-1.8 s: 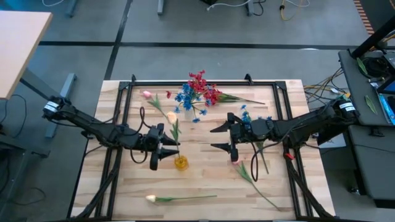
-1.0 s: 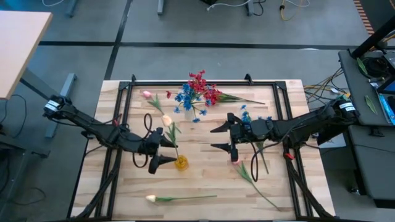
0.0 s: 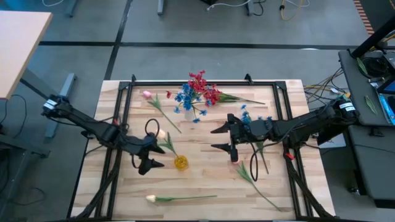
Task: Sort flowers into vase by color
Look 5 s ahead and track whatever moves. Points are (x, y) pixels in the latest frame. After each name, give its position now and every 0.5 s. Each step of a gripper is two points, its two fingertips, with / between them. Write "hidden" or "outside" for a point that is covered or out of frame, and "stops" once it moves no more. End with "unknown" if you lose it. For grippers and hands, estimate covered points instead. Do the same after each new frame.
peach tulip: (168, 144) (160, 154) (162, 148) stops
robot's left gripper: (164, 154)/(164, 166) (155, 146)/(156, 158) (151, 143)/(153, 153) (147, 142)/(150, 152) (146, 141)/(149, 151) (146, 141)/(150, 151) (146, 141)/(151, 150) stops
robot's right gripper: (211, 145)/(210, 133) (219, 136)/(223, 126) (225, 135)/(229, 126) (229, 135)/(234, 127) (234, 145)/(239, 137) (243, 166)/(248, 158) (250, 173)/(255, 166) (250, 171)/(253, 167) (250, 169)/(250, 168) (238, 165)/(238, 165) (242, 172)/(245, 168)

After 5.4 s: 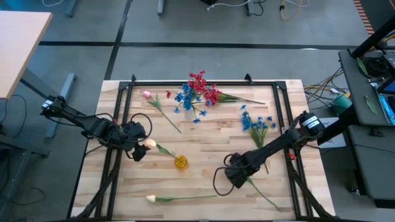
pink tulip: (249, 179) (246, 179) (229, 179) (202, 178) (200, 169) (199, 160) (198, 154) (196, 152) (195, 151) stops
robot's right gripper: (244, 177)/(249, 171) (242, 175)/(243, 175) (224, 174)/(224, 174) (196, 181)/(196, 181) (194, 174)/(194, 174) (191, 165)/(191, 164) (193, 155)/(193, 155) (191, 154)/(191, 154) (190, 152)/(190, 152) stops

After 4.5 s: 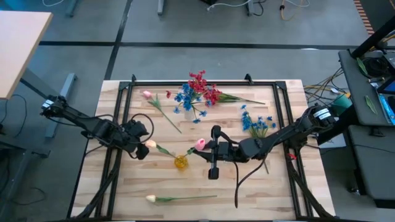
blue flower bunch: (257, 131) (257, 131) (257, 131) (257, 131) (257, 131) (257, 131) (257, 131) (257, 131) (257, 131) (255, 130) (237, 104)
robot's left gripper: (149, 134)/(154, 145) (149, 134)/(154, 145) (149, 134)/(154, 145) (149, 134)/(154, 145) (149, 134)/(154, 145) (149, 134)/(154, 145) (149, 135)/(154, 145) (150, 134)/(155, 144) (152, 134)/(156, 145) (153, 133)/(158, 145) (160, 131)/(162, 144)
robot's right gripper: (190, 150)/(190, 149) (190, 151)/(190, 150) (190, 155)/(190, 147) (190, 156)/(192, 145) (196, 152)/(199, 140) (226, 141)/(232, 132) (251, 137)/(262, 130) (254, 141)/(265, 137) (255, 142)/(262, 140) (258, 141)/(258, 141) (243, 121)/(244, 120)

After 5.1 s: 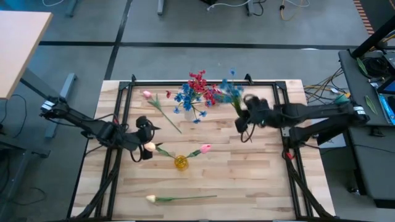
blue flower bunch: (232, 98) (228, 76) (225, 59) (224, 59) (224, 59) (224, 59) (226, 57) (225, 56) (222, 55) (219, 54) (216, 54)
robot's left gripper: (161, 129)/(163, 142) (167, 117)/(171, 128) (170, 110)/(173, 119) (172, 109)/(174, 118) (176, 105)/(180, 116) (179, 105)/(183, 116) (181, 103)/(185, 115) (184, 103)/(188, 114) (185, 103)/(190, 114) (185, 103)/(190, 114) (188, 103)/(193, 114)
robot's right gripper: (237, 112)/(238, 112) (224, 73)/(225, 73) (220, 69)/(221, 69) (218, 69)/(219, 69) (218, 69)/(219, 69) (218, 70)/(218, 69) (220, 65)/(220, 65) (213, 65)/(213, 64) (211, 65)/(211, 65) (208, 62)/(208, 62) (207, 62)/(207, 62)

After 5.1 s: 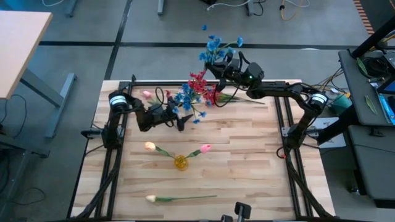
blue flower bunch: (215, 54) (213, 58) (207, 68) (202, 70) (200, 73) (198, 75) (199, 77) (199, 79) (198, 81) (197, 87) (198, 88)
robot's right gripper: (206, 64)/(206, 63) (204, 68)/(204, 67) (199, 77)/(199, 77) (195, 82)/(195, 82) (195, 82)/(195, 82) (193, 86)/(193, 85) (192, 90)/(192, 88) (193, 92)/(193, 87) (193, 93)/(193, 93) (192, 98)/(193, 98) (193, 98)/(193, 98)

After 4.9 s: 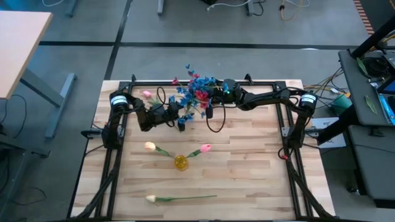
blue flower bunch: (199, 88) (197, 88) (193, 93) stops
robot's left gripper: (190, 106)/(194, 114) (190, 106)/(194, 114) (190, 106)/(194, 114) (190, 106)/(194, 114) (190, 106)/(194, 114) (189, 105)/(193, 114) (183, 105)/(188, 113) (171, 107)/(176, 113) (163, 111)/(170, 114) (155, 107)/(164, 109) (156, 108)/(162, 109)
robot's right gripper: (193, 98)/(193, 98) (192, 97)/(193, 94) (191, 100)/(191, 100) (192, 100)/(192, 100) (195, 100)/(197, 94) (200, 104)/(202, 95) (202, 105)/(204, 96) (203, 106)/(205, 97) (204, 108)/(205, 99) (204, 112)/(204, 103) (204, 113)/(205, 104)

